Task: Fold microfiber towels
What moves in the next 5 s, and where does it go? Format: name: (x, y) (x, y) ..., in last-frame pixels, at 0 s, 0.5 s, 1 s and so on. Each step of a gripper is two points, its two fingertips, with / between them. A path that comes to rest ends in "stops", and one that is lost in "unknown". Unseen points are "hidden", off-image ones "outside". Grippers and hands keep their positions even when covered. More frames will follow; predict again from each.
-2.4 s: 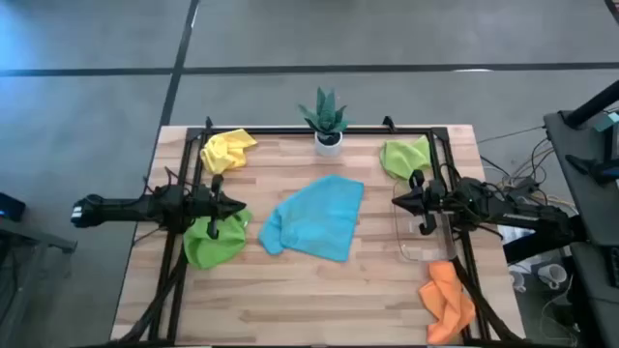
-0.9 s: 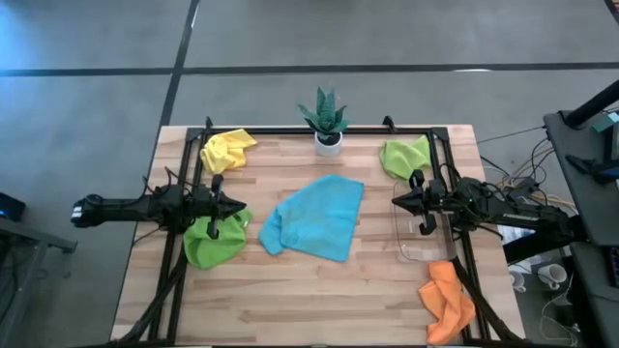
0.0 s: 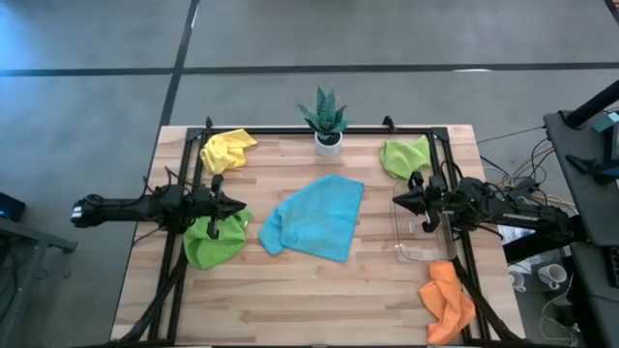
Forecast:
blue microfiber towel: (317, 218) (317, 218) (317, 218) (317, 218) (317, 218) (319, 216) (321, 213) (323, 212) (325, 212) (323, 233) (320, 255)
robot's left gripper: (248, 208)/(248, 208) (248, 208)/(248, 208) (248, 208)/(248, 208) (248, 208)/(248, 208) (248, 208)/(248, 208) (249, 234)/(249, 234) (285, 245)/(285, 251) (289, 252)/(289, 262) (291, 256)/(290, 257) (281, 235)/(281, 235) (260, 246)/(260, 246)
robot's right gripper: (392, 198)/(392, 198) (384, 207)/(384, 207) (339, 266)/(338, 258) (343, 288)/(339, 275) (344, 264)/(343, 254) (347, 255)/(347, 255) (357, 232)/(357, 232) (363, 228)/(363, 228) (364, 229)/(364, 229) (369, 230)/(369, 230) (384, 239)/(384, 239)

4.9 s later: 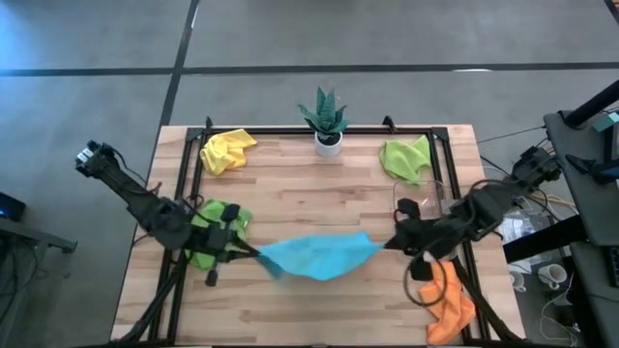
blue microfiber towel: (320, 255) (319, 254) (319, 252) (319, 256) (320, 254) (319, 241) stops
robot's left gripper: (260, 251)/(260, 251) (263, 197)/(263, 197) (269, 223)/(269, 223) (263, 244)/(263, 244) (264, 215)/(264, 216) (265, 234)/(265, 234) (268, 244)/(268, 244) (273, 252)/(273, 252) stops
robot's right gripper: (384, 246)/(384, 246) (369, 185)/(369, 185) (364, 207)/(364, 207) (380, 229)/(380, 229) (375, 200)/(375, 200) (376, 221)/(376, 220) (375, 238)/(375, 238) (380, 237)/(380, 237) (381, 242)/(381, 242) stops

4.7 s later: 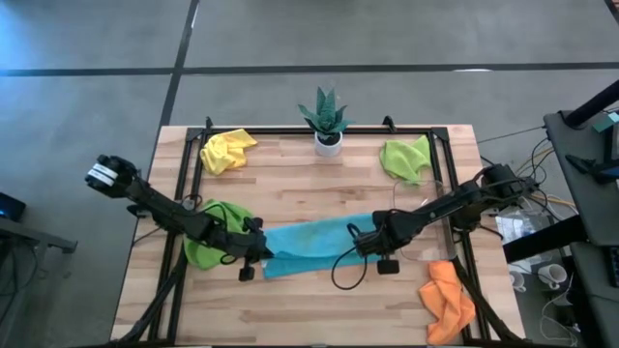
robot's left gripper: (273, 256)/(273, 256) (271, 255)/(271, 255) (269, 257)/(269, 258) (274, 249)/(273, 257) (274, 264)/(273, 272) (264, 259)/(262, 267) (267, 264)/(266, 267) (258, 260)/(257, 262) (264, 253)/(261, 261) (271, 257)/(268, 264) (269, 261)/(269, 261)
robot's right gripper: (380, 246)/(380, 246) (381, 251)/(381, 251) (376, 257)/(376, 256) (362, 252)/(362, 244) (367, 267)/(366, 258) stops

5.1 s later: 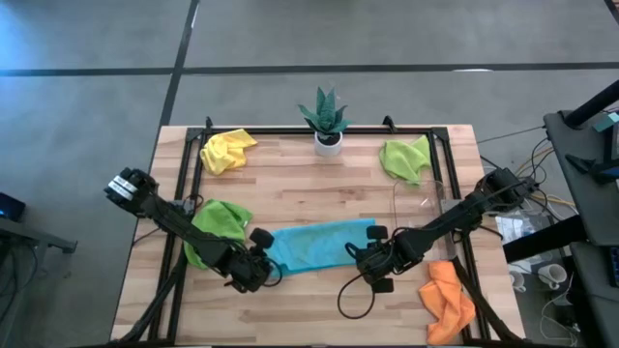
robot's left gripper: (267, 260)/(267, 260) (264, 266)/(264, 266) (266, 267)/(266, 267) (275, 268)/(274, 271) (279, 264)/(279, 267) (278, 274)/(278, 274) (279, 286)/(279, 286) (273, 286)/(273, 286) (269, 290)/(269, 290) stops
robot's right gripper: (368, 265)/(367, 258) (370, 263)/(370, 256) (363, 263)/(362, 256) (362, 263)/(361, 257) (362, 263)/(361, 257) (362, 263)/(362, 256) (362, 263)/(362, 256) (361, 262)/(360, 256) (370, 258)/(370, 252) (361, 248)/(361, 241) (347, 217)/(349, 211)

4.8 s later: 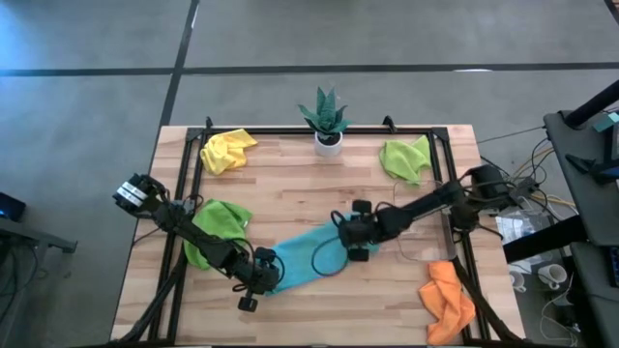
blue microfiber towel: (316, 252) (310, 251) (309, 251) (308, 250) (304, 249) (296, 252) (292, 255) (293, 252) (316, 223) (318, 227) (315, 233)
robot's left gripper: (269, 291)/(269, 291) (267, 293)/(267, 293) (271, 282)/(271, 282) (262, 269)/(261, 279) (255, 242)/(257, 250) (267, 272)/(266, 281) (247, 266)/(247, 275) (243, 262)/(244, 271) (278, 260)/(278, 271) (286, 250)/(287, 261) (286, 255)/(286, 266)
robot's right gripper: (348, 232)/(348, 226) (348, 208)/(350, 202) (339, 246)/(340, 239) (337, 249)/(338, 243) (334, 254)/(335, 248) (339, 234)/(341, 228) (319, 211)/(325, 200) (316, 209)/(318, 205) (340, 184)/(340, 184) (327, 205)/(327, 204) (311, 231)/(311, 230)

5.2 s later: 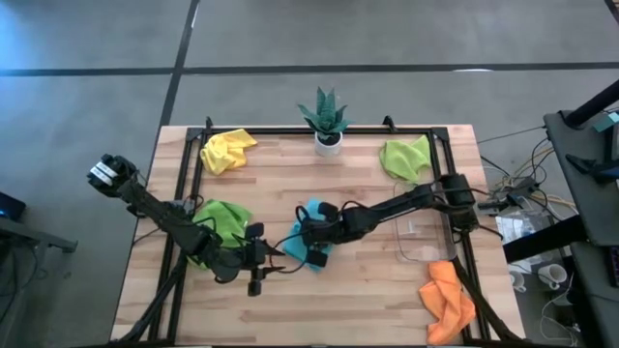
blue microfiber towel: (313, 234) (314, 236) (315, 238) (315, 239) (315, 239) (315, 239) (315, 239) (314, 242) (307, 249) (305, 241) (304, 233)
robot's left gripper: (285, 254)/(285, 265) (283, 270)/(282, 280) (286, 266)/(287, 275) (288, 261)/(290, 270) (289, 260)/(291, 269) (289, 261)/(291, 270) (289, 261)/(291, 270) (290, 262)/(291, 270) (278, 276)/(277, 286) (282, 264)/(282, 273) (280, 267)/(281, 276)
robot's right gripper: (310, 238)/(310, 236) (310, 243)/(311, 241) (309, 251)/(310, 246) (307, 258)/(309, 247) (305, 263)/(307, 253) (304, 258)/(304, 255) (301, 253)/(301, 253) (301, 262)/(301, 260) (306, 251)/(309, 238) (295, 234)/(299, 223) (295, 212)/(298, 207)

